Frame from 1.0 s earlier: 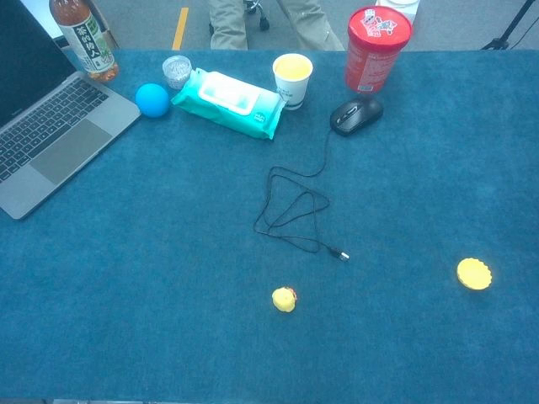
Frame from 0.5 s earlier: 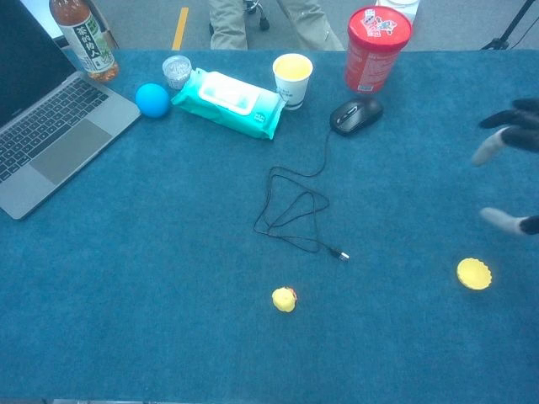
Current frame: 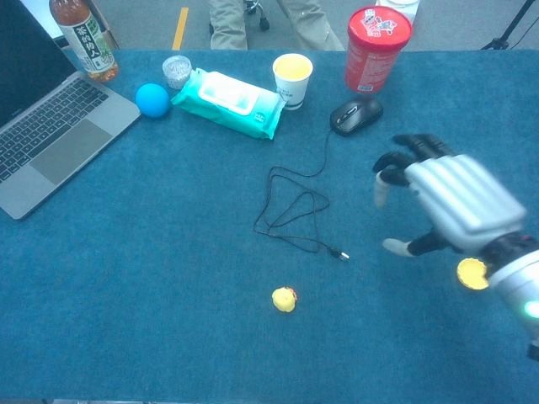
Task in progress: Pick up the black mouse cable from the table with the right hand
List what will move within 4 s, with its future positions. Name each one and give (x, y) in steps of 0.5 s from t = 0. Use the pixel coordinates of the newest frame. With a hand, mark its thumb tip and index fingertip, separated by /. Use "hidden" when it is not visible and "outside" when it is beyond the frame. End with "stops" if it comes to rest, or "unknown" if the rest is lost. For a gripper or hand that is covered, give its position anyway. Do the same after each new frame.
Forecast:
black mouse cable: (296, 210) (296, 210) (296, 210) (296, 210) (295, 212) (293, 217) (292, 210) (285, 184) (277, 160)
five-fingered robot hand: (385, 243)/(380, 205) (351, 256)/(344, 239) (352, 263)/(344, 245) (348, 266)/(339, 246) (341, 261)/(333, 245) (336, 254)/(330, 245) (331, 227)/(327, 220) (315, 157)/(310, 148) (298, 98)/(292, 88)

